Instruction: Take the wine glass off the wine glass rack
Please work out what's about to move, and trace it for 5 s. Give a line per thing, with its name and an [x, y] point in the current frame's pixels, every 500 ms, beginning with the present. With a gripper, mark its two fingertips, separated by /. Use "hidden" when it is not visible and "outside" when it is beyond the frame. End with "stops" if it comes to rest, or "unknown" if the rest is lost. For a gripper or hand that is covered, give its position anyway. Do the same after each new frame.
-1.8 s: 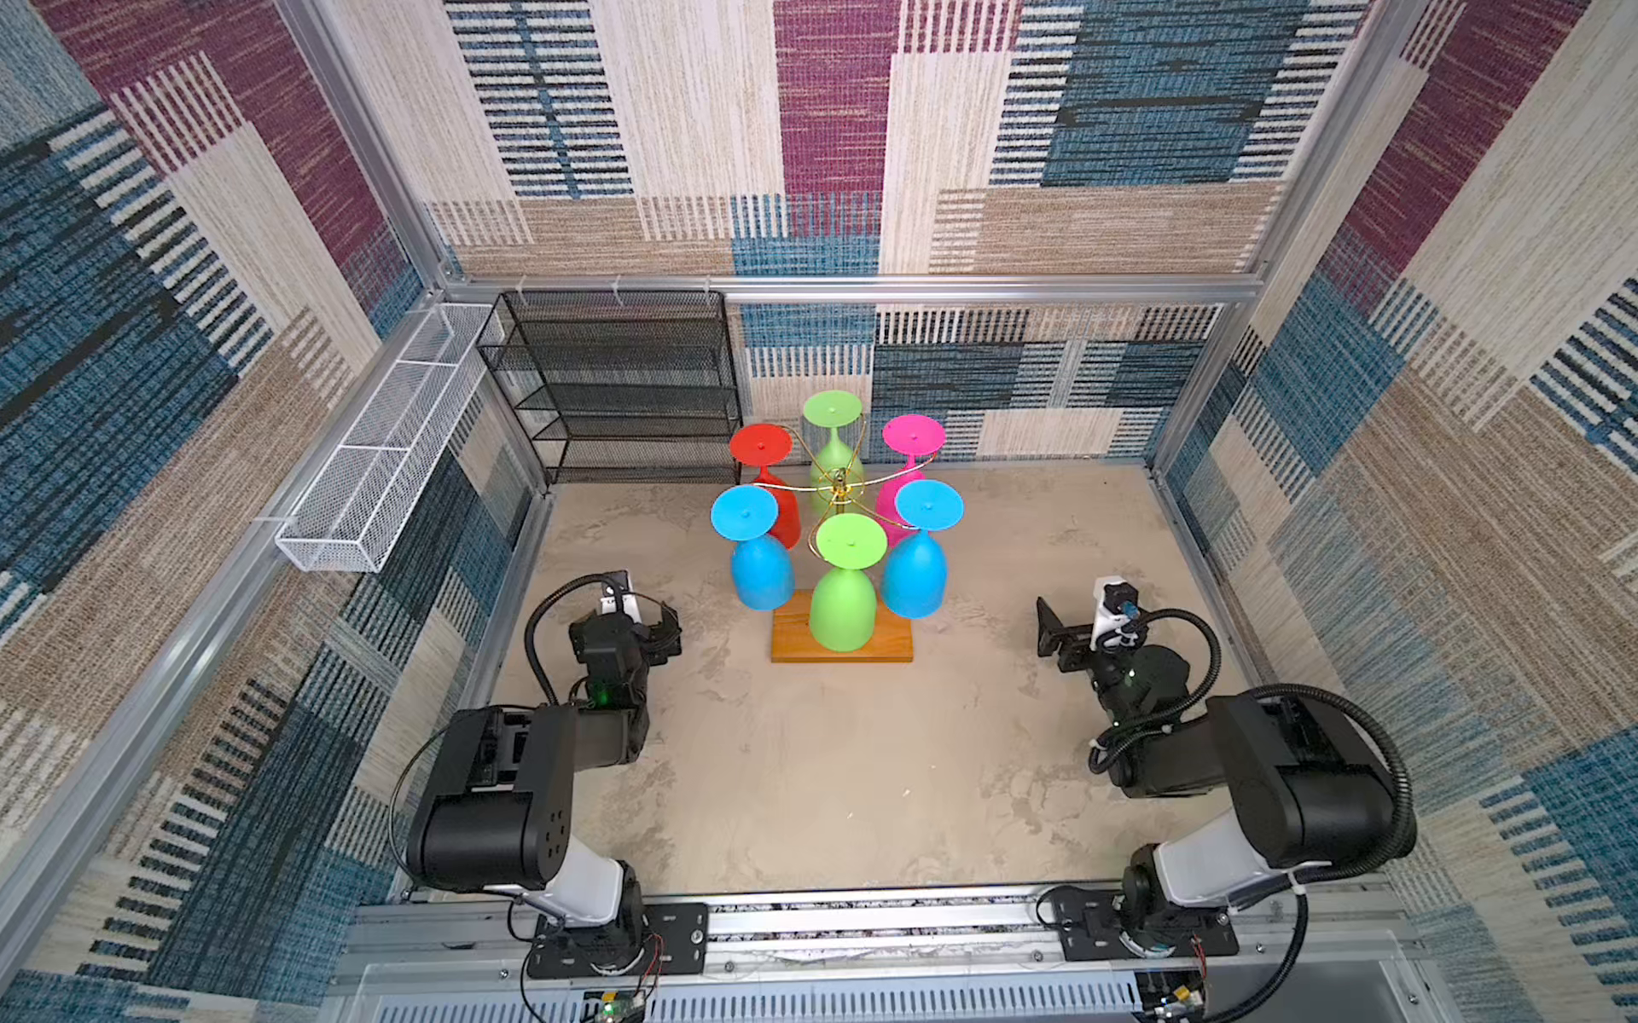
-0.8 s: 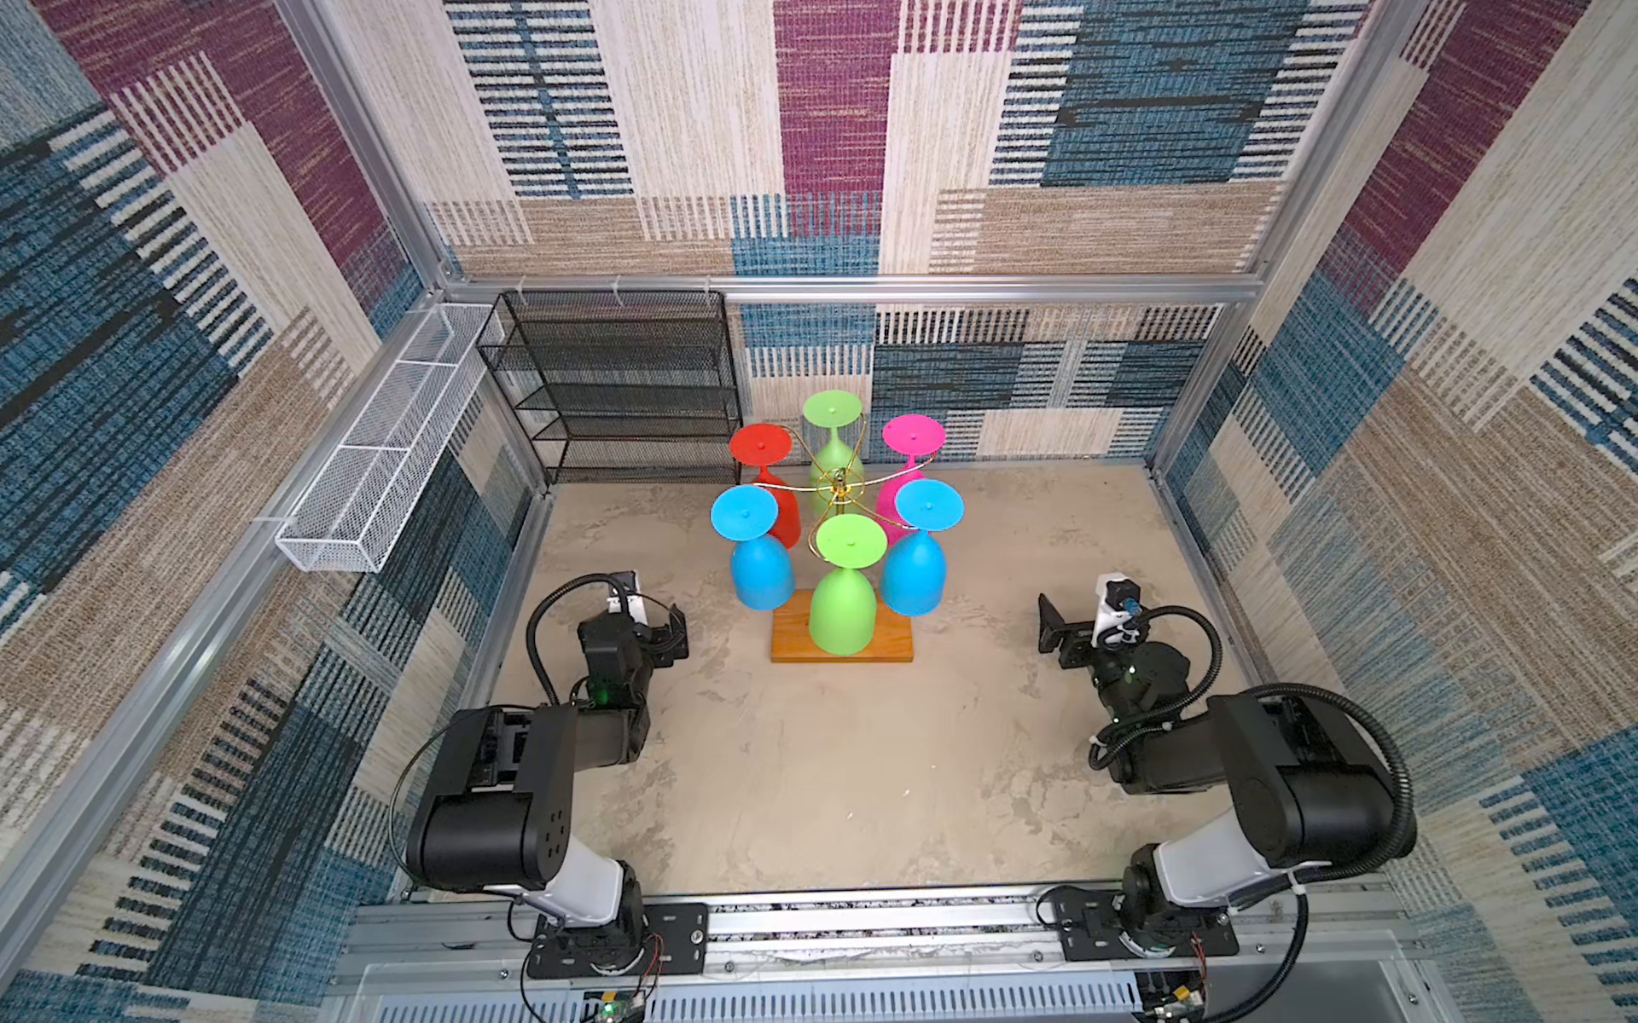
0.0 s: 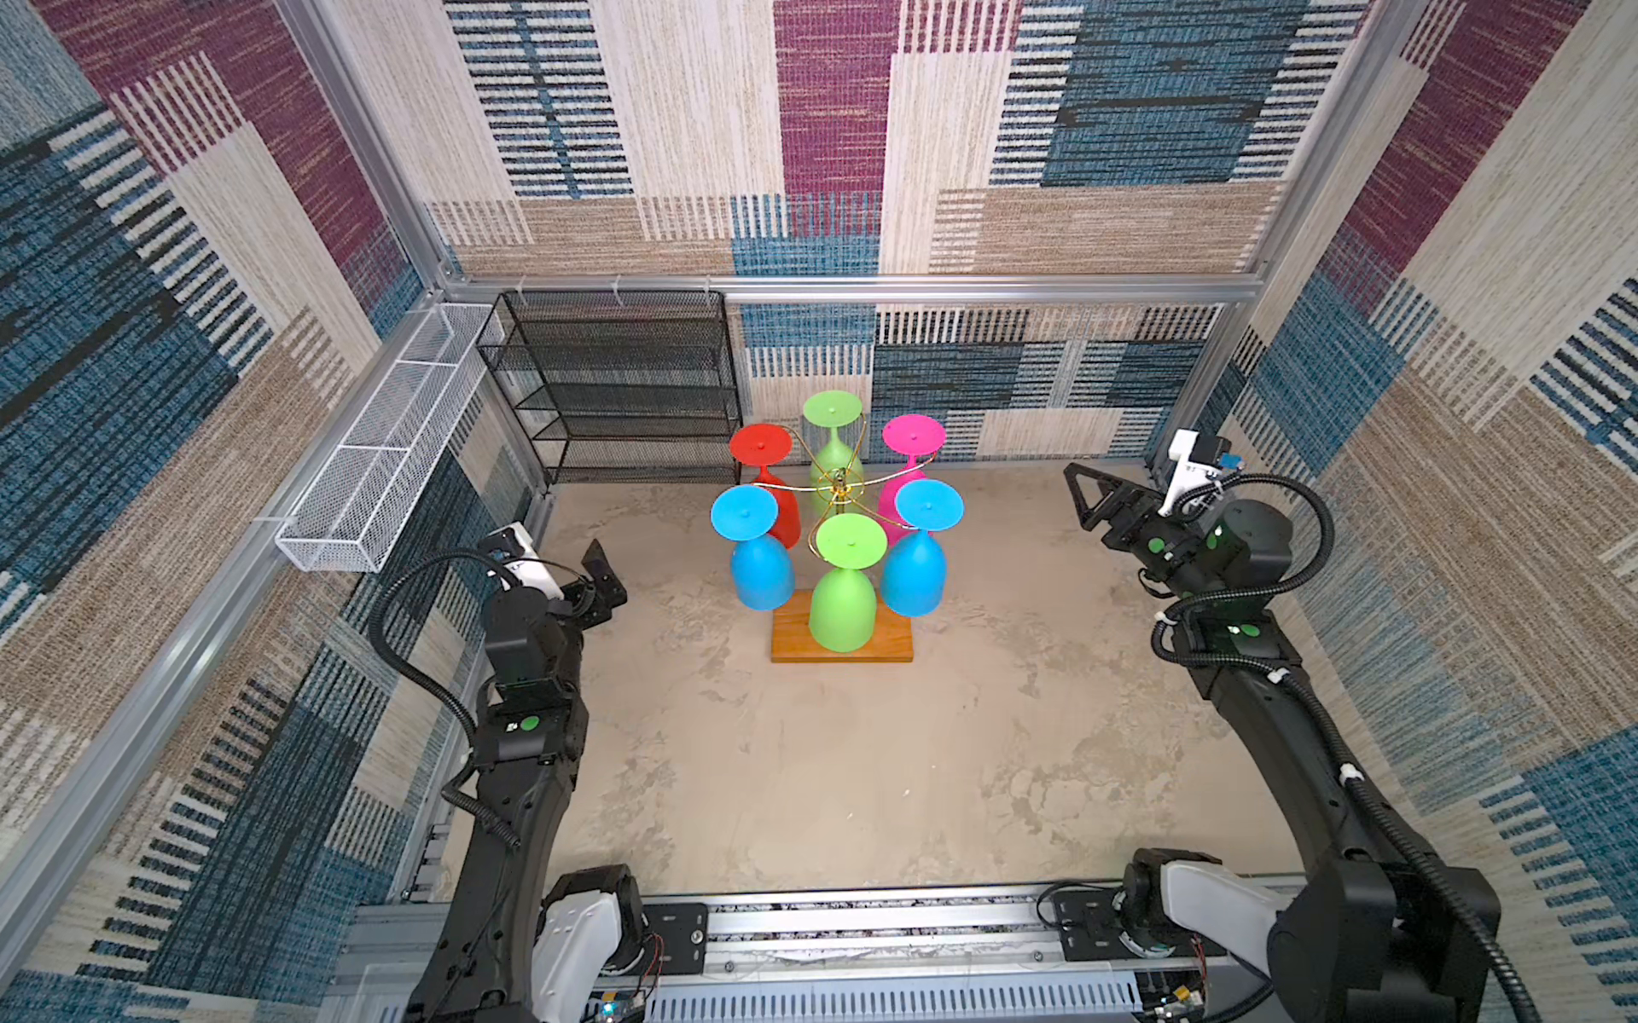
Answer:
blue plastic wine glass: [919, 555] [919, 555] [919, 555] [919, 555] [914, 546] [920, 534] [920, 533] [906, 541] [892, 523] [918, 513] [970, 494]
robot's left gripper: [529, 571]/[597, 544] [551, 544]/[613, 526] stops
robot's right gripper: [1070, 468]/[1100, 479] [993, 501]/[1007, 510] [952, 506]/[961, 518] [943, 493]/[947, 502] [943, 495]/[944, 498] [946, 488]/[946, 489] [950, 489]/[950, 490] [927, 505]/[927, 506] [912, 477]/[912, 478] [934, 458]/[934, 459] [999, 470]/[1000, 471]

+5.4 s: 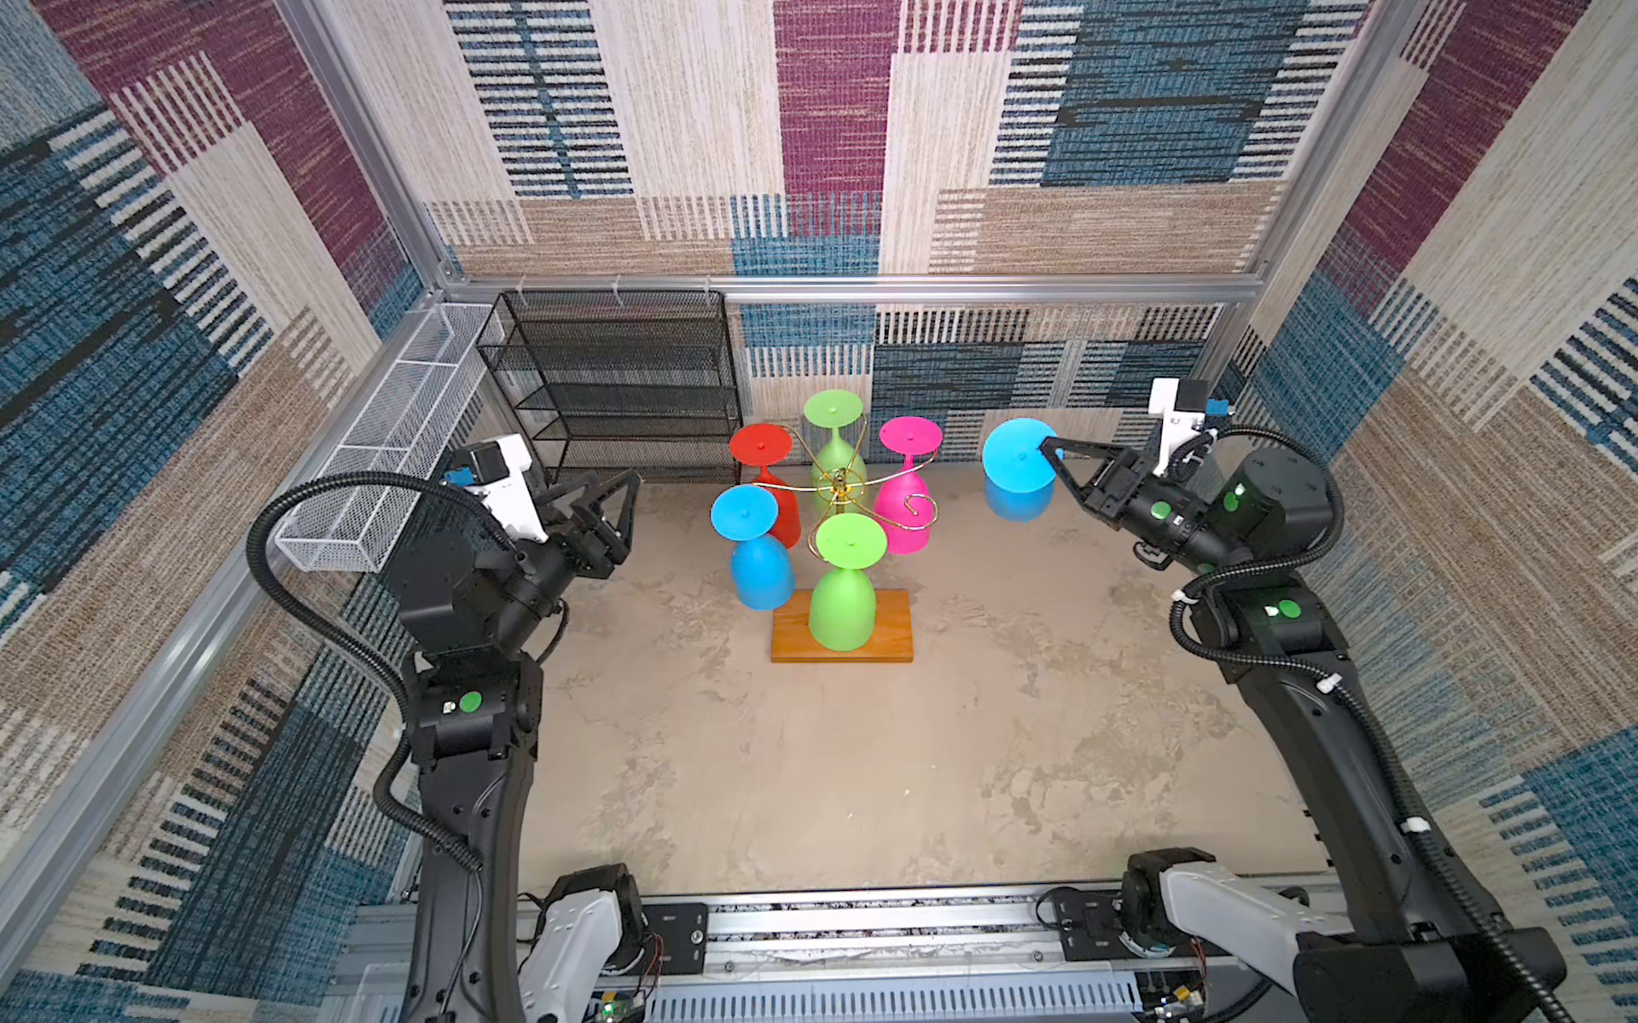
blue plastic wine glass: [1019, 471] [984, 436] [947, 450] [946, 449] [940, 441] [937, 436] [935, 433] [933, 431] [936, 428] [958, 422] [985, 418]
robot's left gripper: [599, 476]/[637, 475] [802, 438]/[816, 446] [918, 435]/[928, 444] [942, 444]/[943, 444] [932, 425]/[932, 425] [930, 424]/[931, 424] [928, 423]/[928, 423] [925, 420]/[925, 420] [925, 414]/[925, 414] [921, 419]/[920, 414] [881, 389]/[894, 398]
robot's right gripper: [1045, 442]/[1046, 443] [995, 422]/[996, 421] [966, 435]/[967, 434] [964, 436]/[965, 435] [989, 493]/[1041, 453] [950, 497]/[1008, 442] [914, 469]/[970, 410] [902, 459]/[959, 400] [904, 451]/[955, 400] [916, 452]/[965, 406] [946, 453]/[996, 414]

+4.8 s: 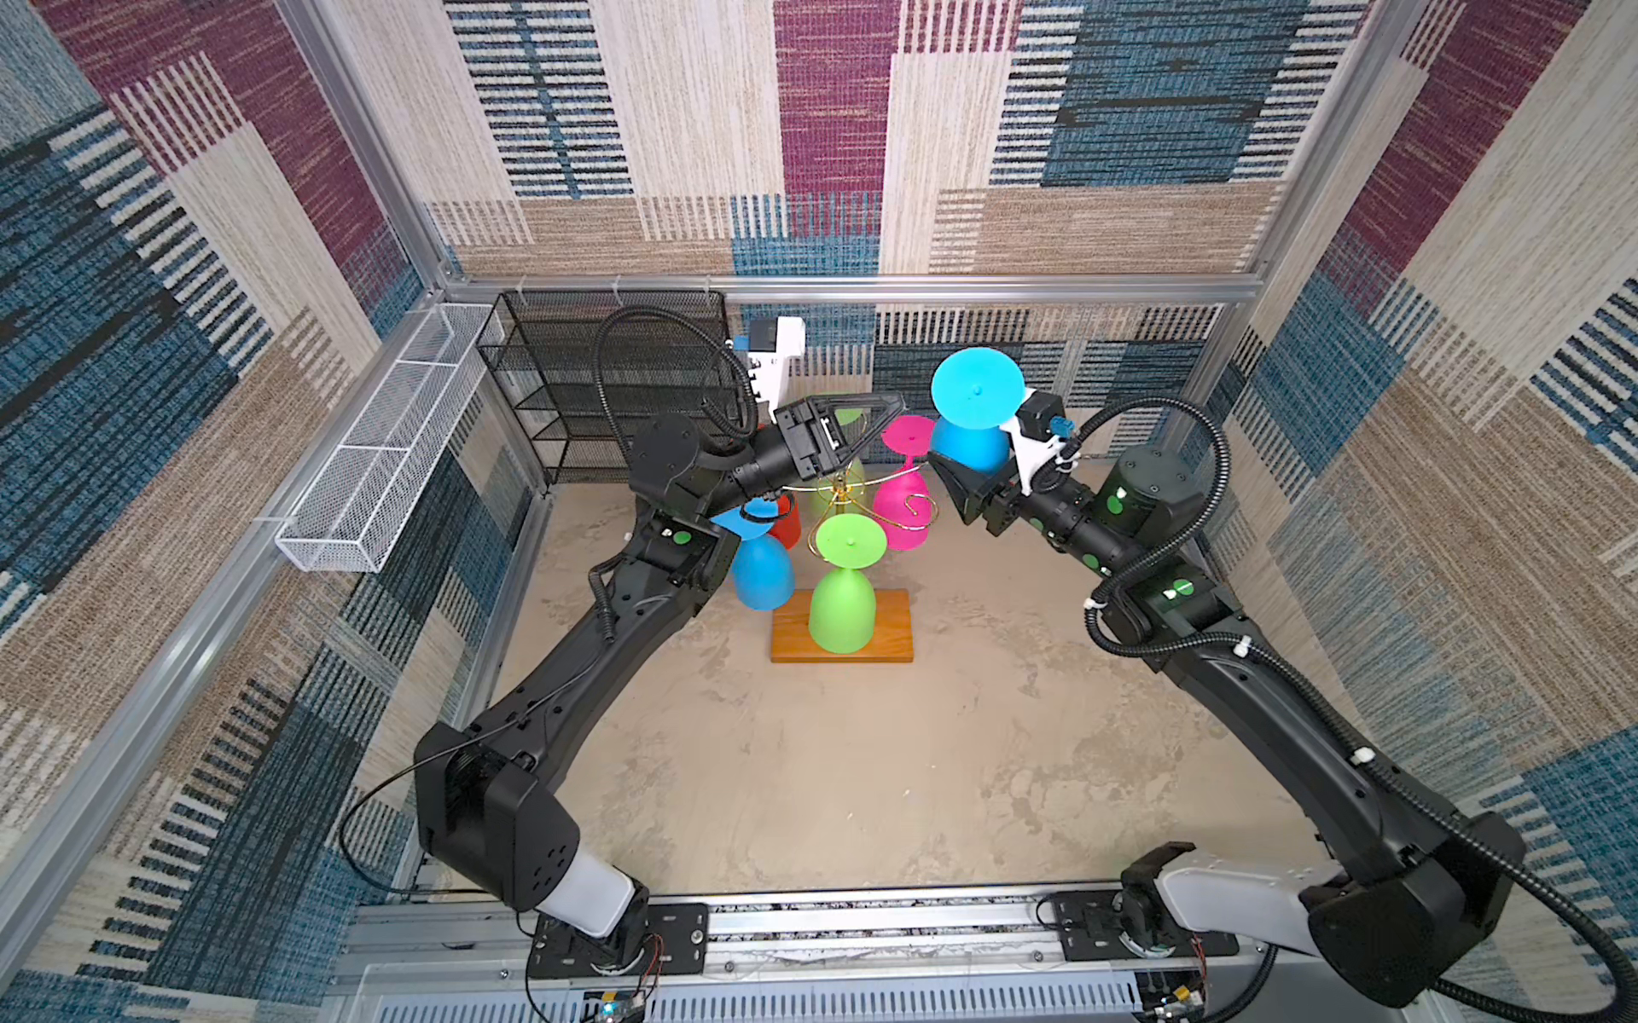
blue plastic wine glass: [973, 417] [998, 432] [994, 487] [980, 510] [974, 518] [973, 522] [974, 519] [969, 494] [954, 474] stops
robot's left gripper: [899, 402]/[900, 400] [880, 409]/[902, 435] [905, 419]/[920, 451] [925, 429]/[936, 463] [937, 437]/[944, 461] [944, 450]/[945, 453] [937, 445]/[938, 449] [899, 432]/[900, 435] [854, 436]/[856, 437] [851, 445]/[853, 446] [859, 450]/[861, 451]
robot's right gripper: [931, 453]/[980, 411] [957, 482]/[1005, 446] [961, 520]/[1006, 491] [946, 542]/[986, 515] [941, 549]/[980, 523] [942, 553]/[980, 528] [936, 552]/[983, 520] [973, 499]/[1025, 469] [1036, 490]/[1065, 481] [1018, 497]/[1037, 490] [1011, 476]/[1013, 476]

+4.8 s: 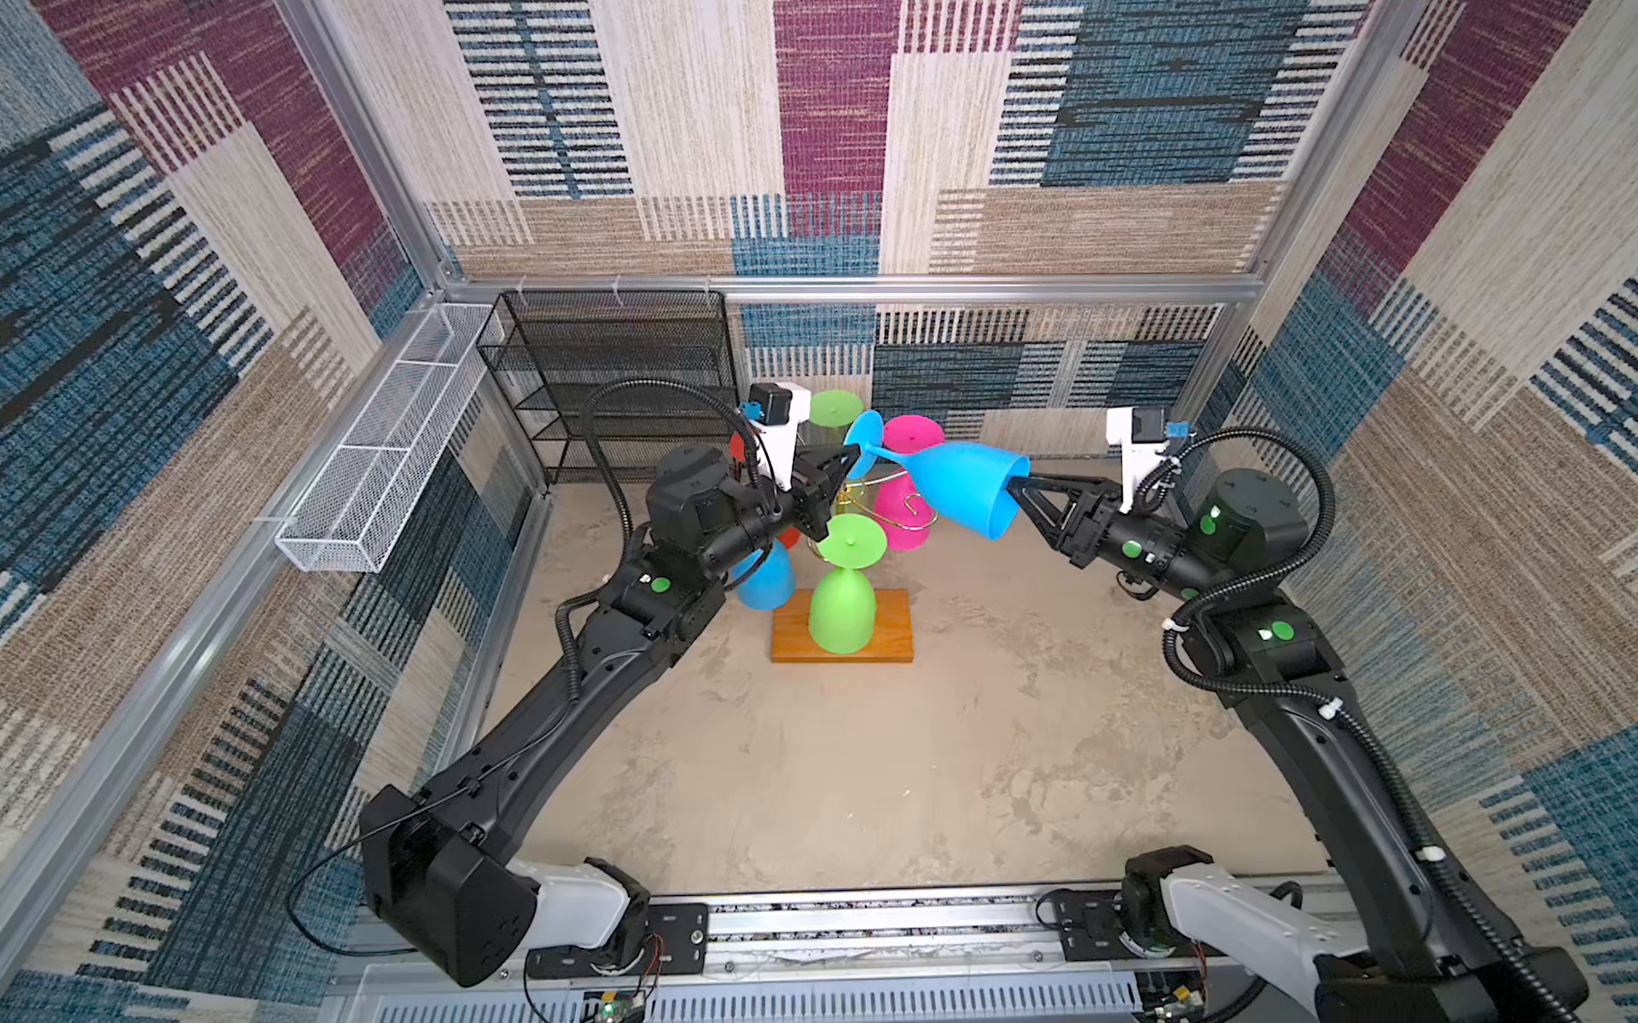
blue plastic wine glass: [952, 478] [967, 456] [1015, 431] [1060, 452] [1027, 511] [1003, 509] [978, 496] [972, 510] stops
robot's left gripper: [856, 448]/[858, 449] [859, 450]/[861, 451] [793, 427]/[826, 441] [648, 446]/[697, 453] [603, 495]/[661, 496] [596, 527]/[661, 528] [596, 528]/[660, 531] [594, 530]/[657, 532] stops
robot's right gripper: [1011, 482]/[1021, 478] [1011, 475]/[1012, 475] [1064, 431]/[1066, 431] [1116, 463]/[1119, 463] [1076, 516]/[1080, 516] [1040, 497]/[1043, 497] [1011, 482]/[1014, 482] [1000, 498]/[1003, 497] [997, 501]/[1003, 500] [986, 479]/[1006, 476] [999, 493]/[1032, 494]

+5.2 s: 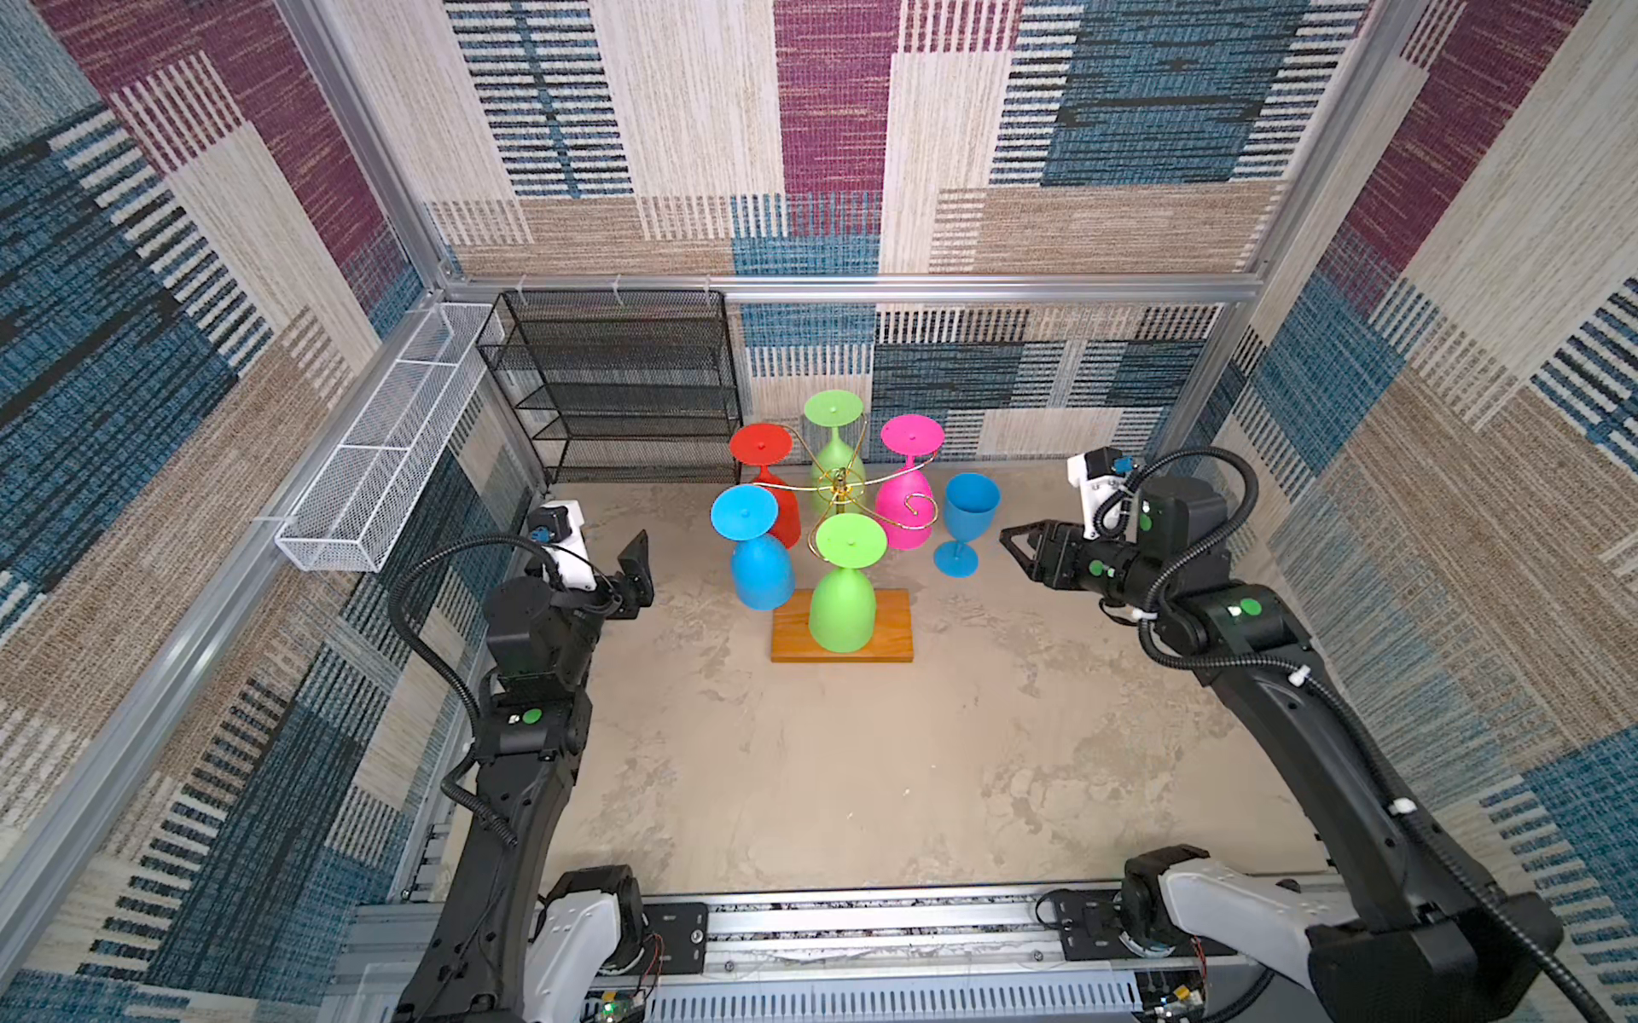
green plastic wine glass: [845, 586] [845, 586] [845, 586] [845, 586] [845, 586] [849, 582] [854, 575] [853, 568] [842, 562] stops
robot's right gripper: [999, 537]/[1026, 539] [920, 576]/[937, 582] [890, 563]/[902, 573] [872, 553]/[882, 563] [862, 544]/[870, 552] [865, 547]/[868, 550] [868, 549]/[869, 551] [870, 543]/[871, 545] [854, 543]/[855, 545] [846, 533]/[847, 535] [846, 524]/[846, 526]

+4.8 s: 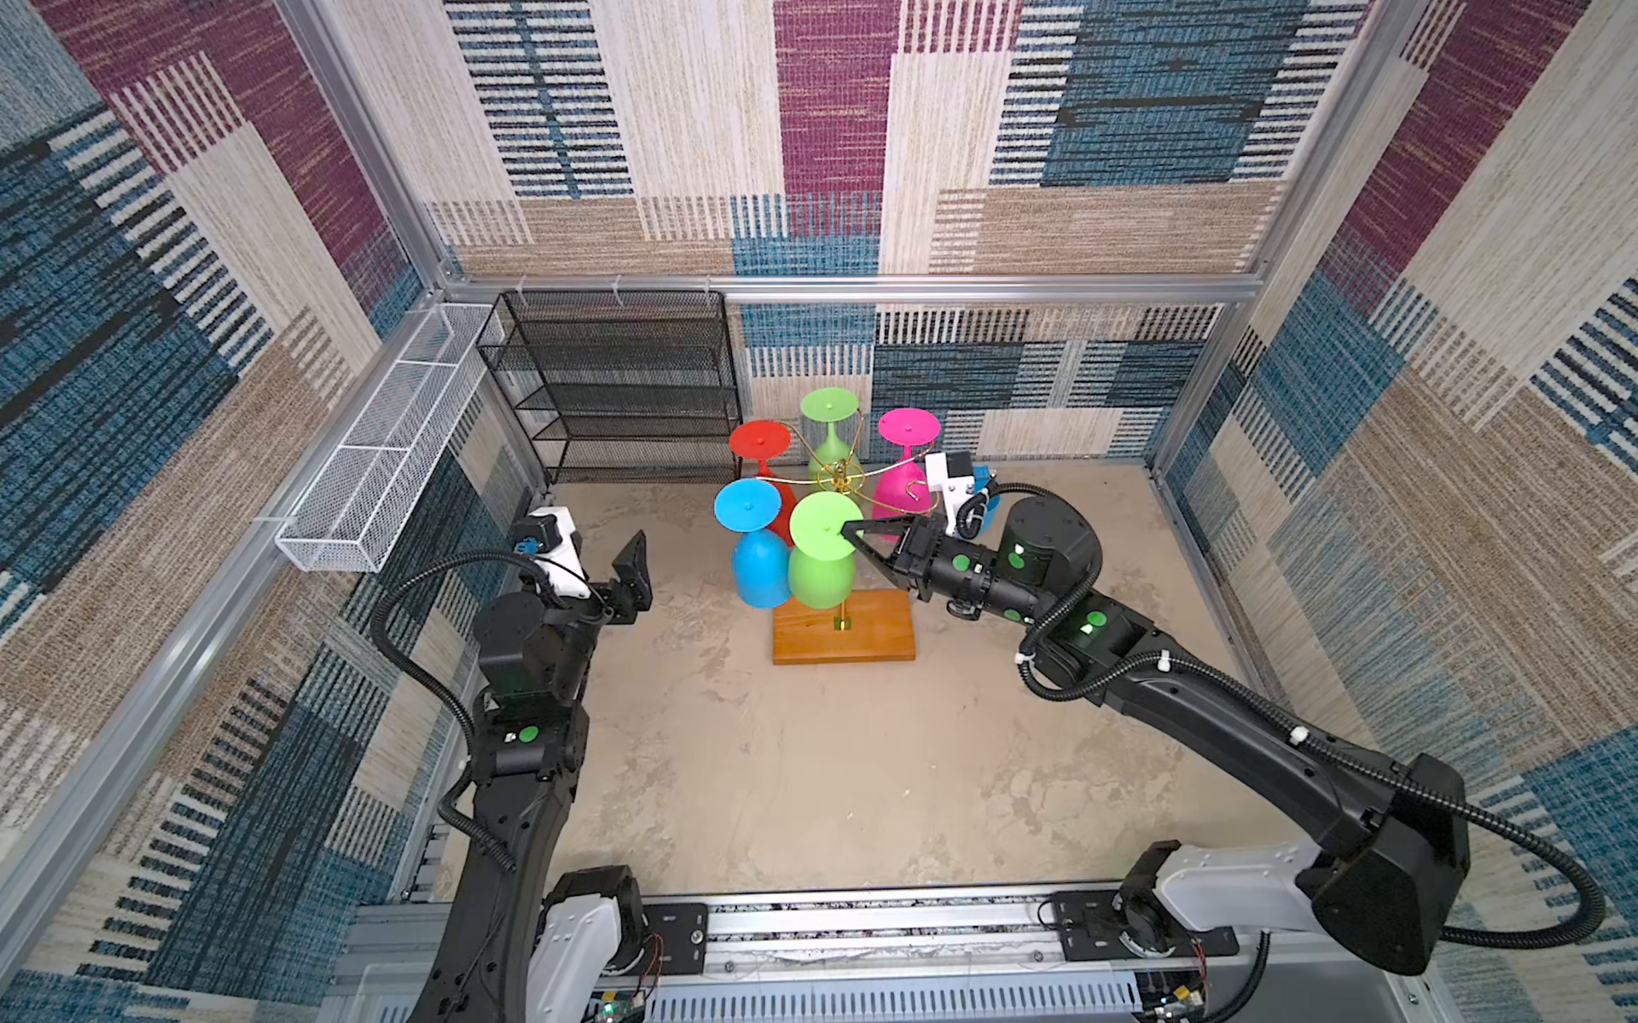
green plastic wine glass: [824, 552] [843, 559] [863, 565] [863, 557] [859, 556] [850, 561] stops

